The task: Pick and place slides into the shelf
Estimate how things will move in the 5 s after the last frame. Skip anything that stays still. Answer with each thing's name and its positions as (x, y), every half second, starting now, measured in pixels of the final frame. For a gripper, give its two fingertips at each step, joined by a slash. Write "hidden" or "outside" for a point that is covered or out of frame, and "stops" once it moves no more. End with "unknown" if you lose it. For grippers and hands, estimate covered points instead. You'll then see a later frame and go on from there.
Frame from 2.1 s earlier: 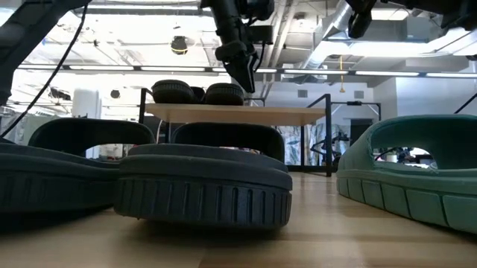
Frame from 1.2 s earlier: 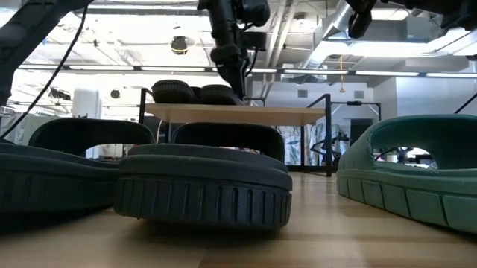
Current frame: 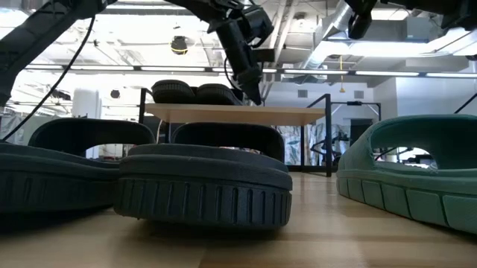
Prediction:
robot's left gripper: (257, 103)/(259, 105) (242, 105)/(246, 108) (244, 104)/(247, 107) (264, 68)/(267, 70) (235, 5)/(236, 3) outside (166, 33)/(159, 29) (118, 56)/(107, 52) (103, 99)/(88, 103) (110, 117)/(96, 121) (112, 116)/(97, 121)

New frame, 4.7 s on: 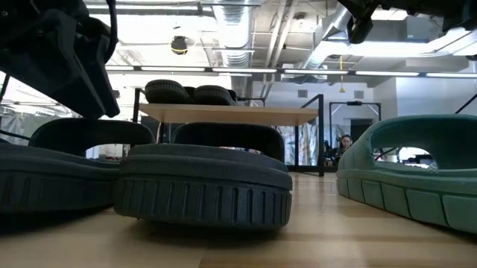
dark grey slide sandal: (63, 167) (63, 167) (63, 167) (87, 136) (111, 105) (136, 74) (140, 121) (133, 147) (127, 159) stops
robot's left gripper: (114, 114)/(101, 119) (117, 118)/(102, 124) (107, 125)/(85, 132) (103, 127)/(87, 135) (125, 123)/(125, 123) (148, 73)/(148, 73) (149, 111)/(149, 111) (144, 128)/(143, 131) (143, 128)/(140, 139) (158, 103)/(155, 115) (121, 85)/(104, 86)

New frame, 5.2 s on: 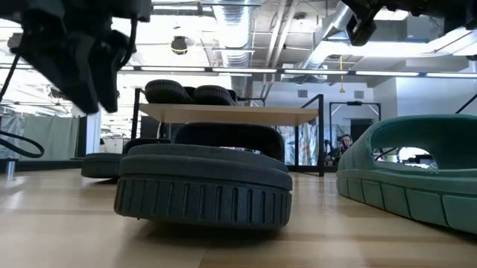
dark grey slide sandal: (127, 159) (132, 159) (136, 159) (140, 159) hidden hidden hidden hidden hidden hidden hidden
robot's left gripper: (111, 111)/(93, 115) (103, 143)/(84, 150) (114, 161)/(100, 169) (132, 166)/(130, 168) (156, 163)/(155, 164) (163, 162)/(163, 164) (165, 163)/(165, 164) (166, 161)/(166, 162) (165, 157)/(165, 160) (157, 155)/(156, 164) (163, 127)/(161, 134)

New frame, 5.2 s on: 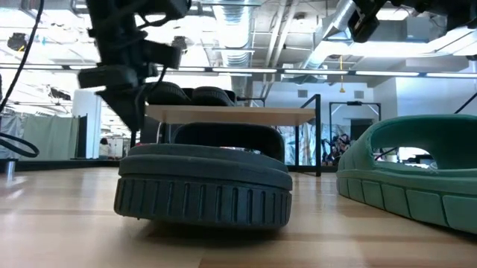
robot's left gripper: (142, 127)/(137, 133) (136, 154)/(135, 155) (149, 159)/(149, 159) (155, 157)/(155, 157) (154, 166)/(154, 166) (158, 163)/(158, 163) (161, 162)/(161, 162) (166, 156)/(166, 158) (164, 132)/(164, 135) (154, 107)/(152, 105) (178, 72)/(173, 66)

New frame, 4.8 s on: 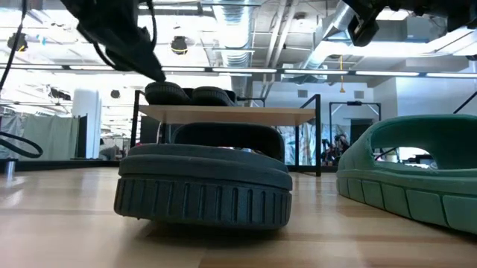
dark grey slide sandal: (205, 177) (205, 177) (205, 177) (205, 177) (205, 177) (205, 177) (205, 177) (205, 177) (205, 177) (212, 142) (202, 116)
robot's left gripper: (162, 81)/(159, 75) (186, 86)/(181, 82) (130, 28)/(128, 25) outside outside outside outside stops
robot's right gripper: outside outside outside outside (223, 24)/(233, 41) (236, 65)/(243, 73) (230, 85)/(237, 85) (223, 113)/(230, 106) (218, 148)/(223, 134) (219, 150)/(221, 145) (216, 129)/(216, 129)

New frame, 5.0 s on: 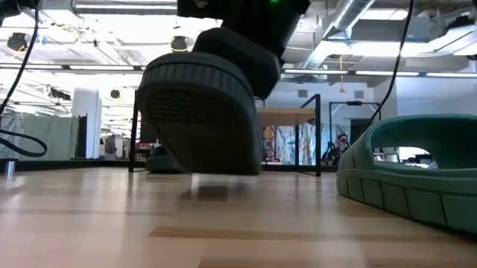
dark grey slide sandal: (201, 114) (207, 128) (206, 135) (203, 138) (199, 142) (199, 148) (198, 160) stops
robot's right gripper: (215, 127)/(215, 127) (210, 122)/(210, 121) (208, 124)/(208, 124) (200, 129)/(200, 129) (199, 132)/(199, 132) (200, 134)/(200, 134) (197, 136)/(199, 132) (191, 136)/(193, 132) (179, 136)/(182, 131) (183, 140)/(185, 135) (185, 139)/(185, 139)

